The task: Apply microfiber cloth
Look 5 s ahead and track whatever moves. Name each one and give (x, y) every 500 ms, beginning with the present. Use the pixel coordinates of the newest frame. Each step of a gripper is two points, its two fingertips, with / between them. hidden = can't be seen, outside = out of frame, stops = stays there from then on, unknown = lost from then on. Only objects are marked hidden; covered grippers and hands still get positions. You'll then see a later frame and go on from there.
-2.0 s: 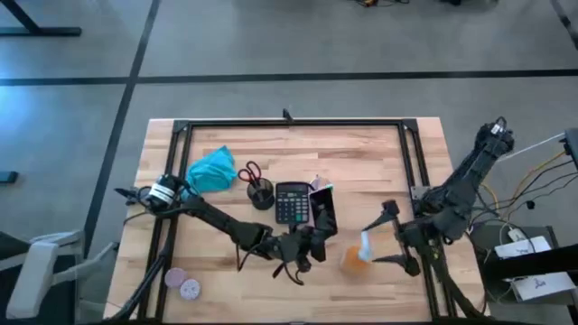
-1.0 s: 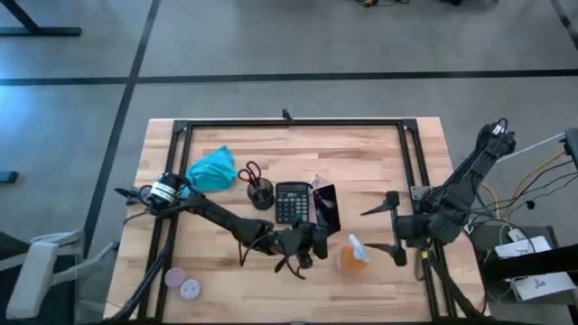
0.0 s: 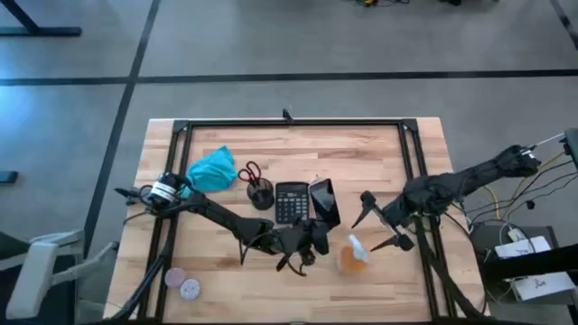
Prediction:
black smartphone: (324, 204) (323, 204) (323, 204) (325, 208) (326, 208) (327, 203) (324, 200) (322, 195) (319, 190) (310, 186) (298, 182)
orange spray bottle: (353, 256) (352, 256) (352, 256) (351, 256) (351, 256) (349, 254) (347, 251) (342, 250) (338, 249) stops
left gripper: (319, 215)/(323, 214) (318, 215)/(322, 214) (318, 215)/(322, 214) (319, 216)/(323, 216) (319, 217)/(323, 217) (321, 213)/(325, 212) (321, 209)/(325, 209) (321, 205)/(323, 206) (322, 200)/(322, 204) (316, 197)/(315, 202) (307, 194)/(306, 200)
right gripper: (351, 228)/(369, 252) (344, 237)/(368, 256) (343, 240)/(368, 257) (341, 240)/(368, 258) (340, 240)/(368, 258) (338, 237)/(363, 255) (336, 232)/(359, 253) (340, 233)/(354, 250) (345, 234)/(349, 248) (343, 220)/(346, 237) (340, 201)/(344, 225)

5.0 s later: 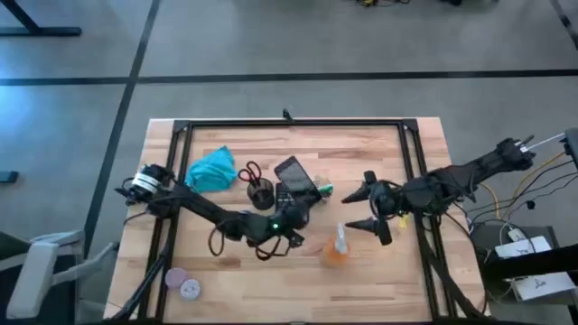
black smartphone: (298, 182) (291, 189) (284, 196) (279, 207) (276, 216) (273, 228) (255, 227) (232, 207) (216, 180) (210, 163) (217, 181)
orange spray bottle: (336, 249) (336, 250) (335, 250) (337, 248) (349, 233) (358, 215) (362, 207) stops
left gripper: (307, 194)/(306, 200) (300, 201)/(300, 207) (293, 208)/(293, 214) (286, 218)/(286, 223) (275, 223)/(279, 228) (261, 228)/(269, 233) (239, 221)/(249, 229) (212, 198)/(225, 210) (203, 176)/(216, 185) (206, 163)/(219, 172) (224, 178)/(229, 187)
right gripper: (340, 201)/(344, 225) (339, 214)/(342, 232) (338, 226)/(340, 239) (340, 229)/(341, 240) (352, 216)/(354, 227) (362, 198)/(363, 209) (366, 187)/(368, 198) (369, 182)/(371, 195) stops

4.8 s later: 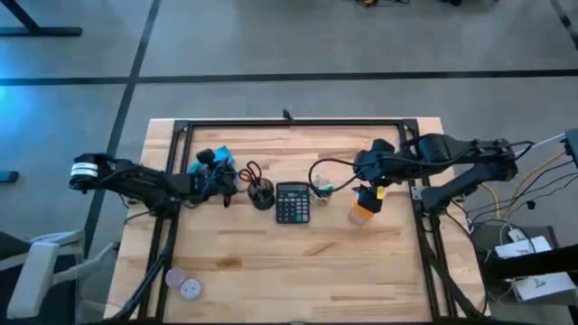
black smartphone: (214, 172) (222, 196) (233, 234) (233, 247) (232, 249) (232, 250) (233, 250) (233, 249) (241, 251) (265, 259) (270, 262)
teal microfiber cloth: (210, 172) (218, 187) (230, 229) (232, 240) (232, 240) (231, 240) (231, 240) (231, 240) (238, 241) (261, 249) (267, 251)
left gripper: (219, 168)/(226, 178) (232, 194)/(233, 202) (243, 233)/(241, 240) (239, 247)/(236, 253) (234, 250)/(231, 255) (231, 250)/(229, 256) (235, 248)/(233, 254) (231, 246)/(229, 253) (237, 247)/(235, 254) (257, 249)/(254, 257) (253, 246)/(250, 258)
right gripper: (365, 181)/(367, 195) (365, 181)/(367, 195) (353, 181)/(351, 202) (325, 202)/(326, 226) (308, 218)/(311, 241) (297, 230)/(301, 252) (296, 235)/(300, 256) (294, 235)/(299, 256) (292, 237)/(297, 257) (278, 244)/(288, 265) (274, 247)/(285, 268)

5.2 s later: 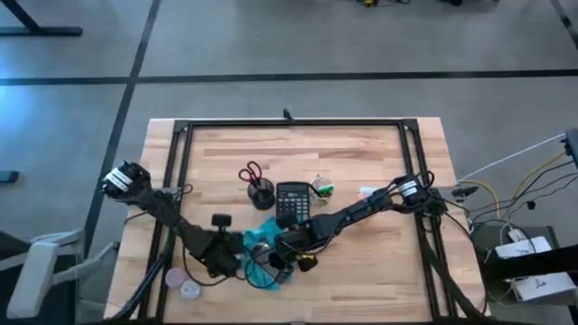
black smartphone: (271, 263) (275, 266) (267, 266) (261, 262) (257, 259) stops
teal microfiber cloth: (268, 252) (269, 259) (263, 262) (257, 258) (252, 254) stops
left gripper: (249, 245)/(247, 259) (257, 255)/(256, 262) (256, 253)/(254, 259) (253, 251)/(252, 257) stops
right gripper: (274, 248)/(285, 268) (268, 253)/(279, 272) (257, 256)/(266, 275) (251, 253)/(260, 272) (247, 247)/(256, 267) (244, 243)/(253, 263) (250, 239)/(259, 258) (264, 235)/(270, 255) stops

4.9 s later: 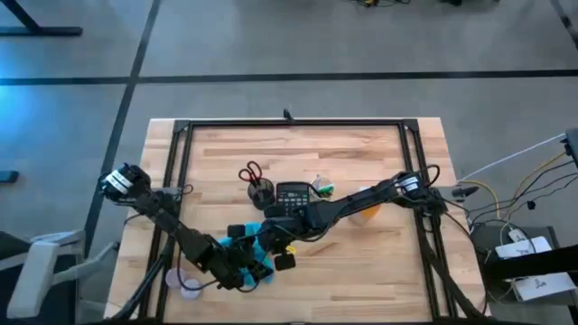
left gripper: (251, 248)/(251, 255) (251, 248)/(251, 255) (241, 245)/(245, 257) (233, 247)/(238, 257) (237, 248)/(240, 256) (240, 248)/(242, 254) (243, 249)/(245, 253) (242, 251)/(244, 255) (243, 254)/(245, 258) stops
right gripper: (259, 236)/(266, 255) (259, 236)/(266, 255) (258, 238)/(266, 257) (266, 241)/(273, 260) (259, 242)/(267, 262) (253, 244)/(261, 263) (246, 247)/(253, 266) (242, 248)/(246, 263) (243, 253)/(246, 263) (250, 260)/(252, 267) (258, 269)/(260, 274)

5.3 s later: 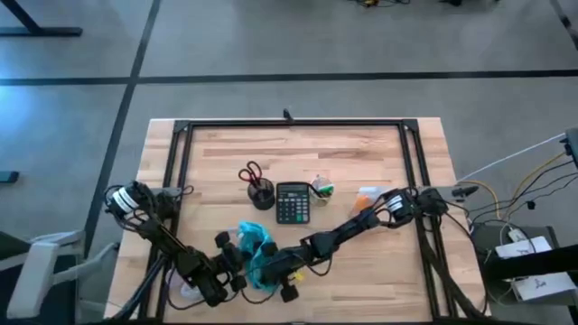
teal microfiber cloth: (258, 255) (262, 256) (262, 252) (261, 248) stops
left gripper: (249, 254)/(251, 257) (250, 253)/(252, 256) (250, 252)/(252, 255) (250, 251)/(252, 254) (250, 250)/(252, 253) (250, 249)/(252, 253) (250, 249)/(252, 253) (250, 249)/(252, 253) (255, 248)/(257, 252) (265, 234)/(267, 238) (266, 231)/(267, 236)
right gripper: (258, 272)/(260, 277) (266, 272)/(267, 277) (262, 260)/(262, 266) (258, 249)/(258, 256) (257, 240)/(255, 247) (262, 235)/(259, 248) (270, 238)/(267, 258) (280, 250)/(278, 268) (271, 257)/(270, 263) (256, 261)/(258, 267) (252, 262)/(254, 268)

